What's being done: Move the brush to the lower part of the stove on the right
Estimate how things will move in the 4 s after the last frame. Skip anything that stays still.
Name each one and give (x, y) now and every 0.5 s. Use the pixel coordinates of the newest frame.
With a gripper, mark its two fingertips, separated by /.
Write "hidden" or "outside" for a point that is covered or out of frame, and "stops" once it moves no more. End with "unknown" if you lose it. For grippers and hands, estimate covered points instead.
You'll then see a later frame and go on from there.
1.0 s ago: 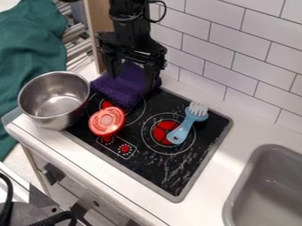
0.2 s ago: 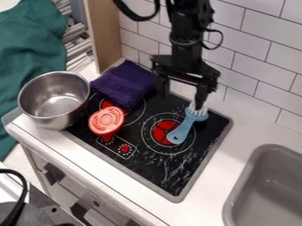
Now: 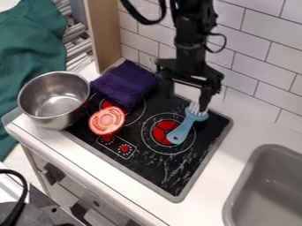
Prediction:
blue brush: (188, 123) (186, 123) (184, 121) (177, 123) (163, 131) (147, 156) (153, 167) (158, 176) (160, 178)
black robot gripper: (169, 99)/(202, 112) (174, 115)/(205, 124) (176, 113)/(202, 120) (171, 113)/(197, 121) (156, 120)/(184, 128) (139, 145)/(171, 154) (146, 155)/(175, 168) (151, 161)/(181, 176) (151, 163)/(182, 183)

